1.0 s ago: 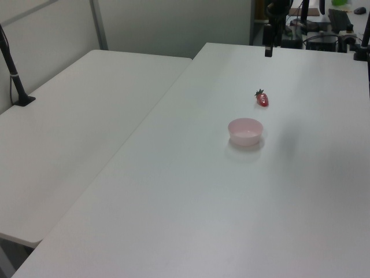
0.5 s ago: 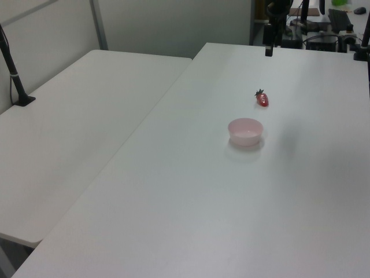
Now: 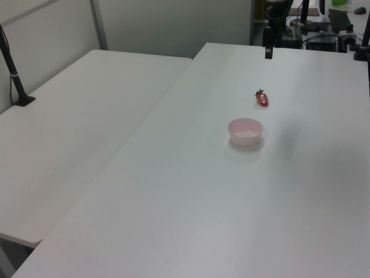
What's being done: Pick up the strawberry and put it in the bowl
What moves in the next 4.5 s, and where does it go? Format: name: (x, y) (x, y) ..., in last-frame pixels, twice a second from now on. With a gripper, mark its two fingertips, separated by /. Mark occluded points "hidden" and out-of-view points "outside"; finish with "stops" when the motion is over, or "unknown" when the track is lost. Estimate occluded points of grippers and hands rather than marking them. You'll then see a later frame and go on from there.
red strawberry: (262, 99) (262, 99) (262, 99) (262, 99) (264, 101) (264, 100) (259, 91) (251, 90) (248, 128) (248, 135)
gripper: (277, 49)/(268, 59) (272, 63)/(263, 75) (267, 83)/(259, 94) (265, 93)/(257, 104) (266, 98)/(259, 108) (264, 100)/(259, 106) (260, 89)/(255, 96) (250, 87)/(246, 93) (247, 110)/(242, 120) (251, 87)/(243, 101)

